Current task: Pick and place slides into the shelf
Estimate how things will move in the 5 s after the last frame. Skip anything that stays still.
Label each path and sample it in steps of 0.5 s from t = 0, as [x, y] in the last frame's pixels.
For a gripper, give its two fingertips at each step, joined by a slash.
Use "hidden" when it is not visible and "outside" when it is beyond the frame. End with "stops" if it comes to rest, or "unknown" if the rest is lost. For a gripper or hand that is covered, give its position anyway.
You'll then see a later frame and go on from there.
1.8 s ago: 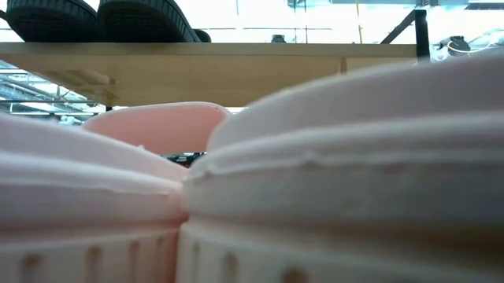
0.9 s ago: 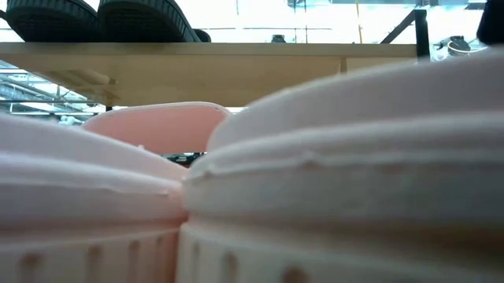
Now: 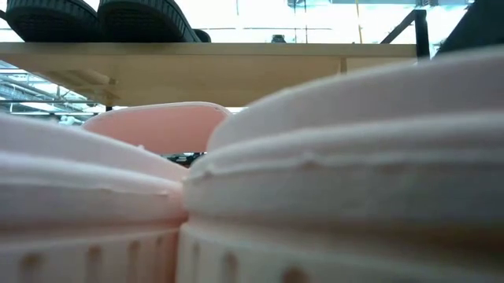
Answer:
pink slide sandal: [354, 181] [354, 181] [360, 189] [362, 193] [363, 194] [361, 197] [355, 199] [361, 158] [360, 103] [345, 62] [335, 48]
right gripper: [421, 83]/[484, 90] [408, 92]/[478, 97] [381, 113]/[455, 111] [371, 126]/[441, 122] [370, 133]/[418, 130] [366, 139]/[387, 139] [370, 143]/[383, 143] [373, 114]/[387, 114] [371, 78]/[384, 78] [362, 42]/[375, 42] [356, 20]/[368, 20]

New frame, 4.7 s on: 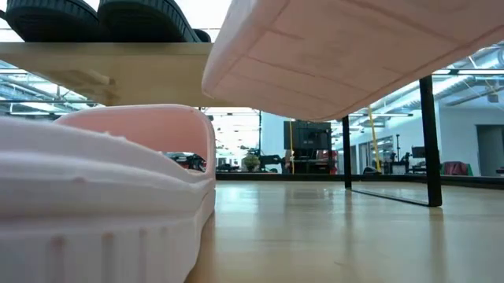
pink slide sandal: [339, 48] [333, 48] hidden hidden hidden [287, 13] [299, 20] [329, 23] [341, 24] stops
right gripper: [358, 28]/[370, 28] [354, 16]/[366, 16] outside outside outside outside [335, 19]/[340, 20] [361, 26]/[367, 29] [373, 30]/[378, 34] [380, 33]/[385, 37] [376, 34]/[382, 39]

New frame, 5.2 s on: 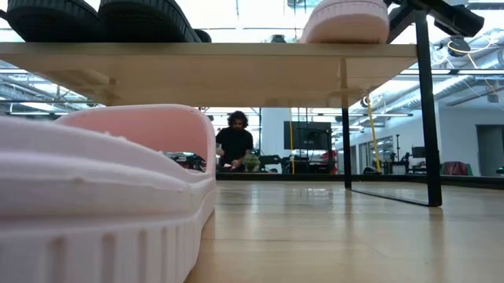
right gripper: [373, 35]/[380, 39] [372, 35]/[378, 39] [375, 29]/[381, 39] [380, 20]/[387, 38] [384, 14]/[388, 36] [389, 6]/[390, 32] [391, 2]/[391, 29] outside outside outside outside

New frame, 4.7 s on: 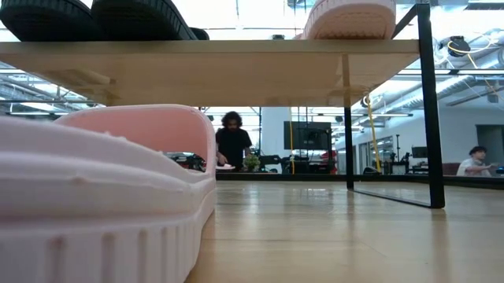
pink slide sandal: [103, 193] [103, 193] [103, 193] [103, 193] [103, 193] [103, 193] [103, 193] [103, 194] [103, 194] [93, 164] [122, 39]
black slide sandal: [142, 21] [142, 21] [142, 21] [142, 21] [142, 21] [142, 21] [142, 21] [142, 21] [142, 21] [144, 22] [172, 23]
left gripper: outside outside outside outside [94, 76]/[111, 71] [108, 89]/[122, 81] [118, 110]/[130, 99] [122, 137]/[130, 116] [123, 144]/[127, 116] [98, 101]/[104, 88] outside

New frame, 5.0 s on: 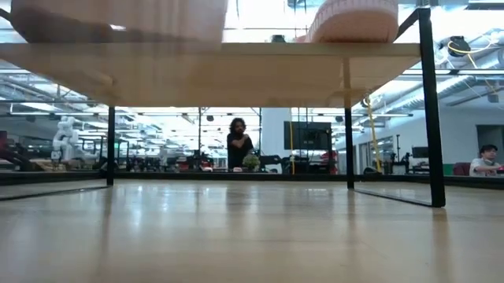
pink slide sandal: [352, 24] [351, 24] [351, 24] [351, 24] [351, 24] [351, 24] [351, 24] [351, 24] [346, 23] [341, 23] [340, 24]
pink slide sandal: [122, 39] [201, 17] hidden [288, 5] [283, 9] [275, 15] [267, 21] [267, 22] [257, 22] [252, 22] [250, 23]
left gripper: outside outside outside outside outside outside outside [240, 20]/[248, 13] [229, 20]/[237, 13] [224, 20]/[232, 13] [223, 20]/[230, 13]

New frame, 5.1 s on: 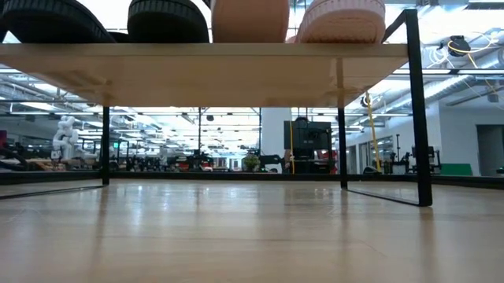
left gripper: [223, 20]/[231, 13] [227, 22]/[235, 15] [226, 23]/[235, 16] [225, 24]/[235, 12] [224, 15]/[235, 3] outside outside outside outside outside outside

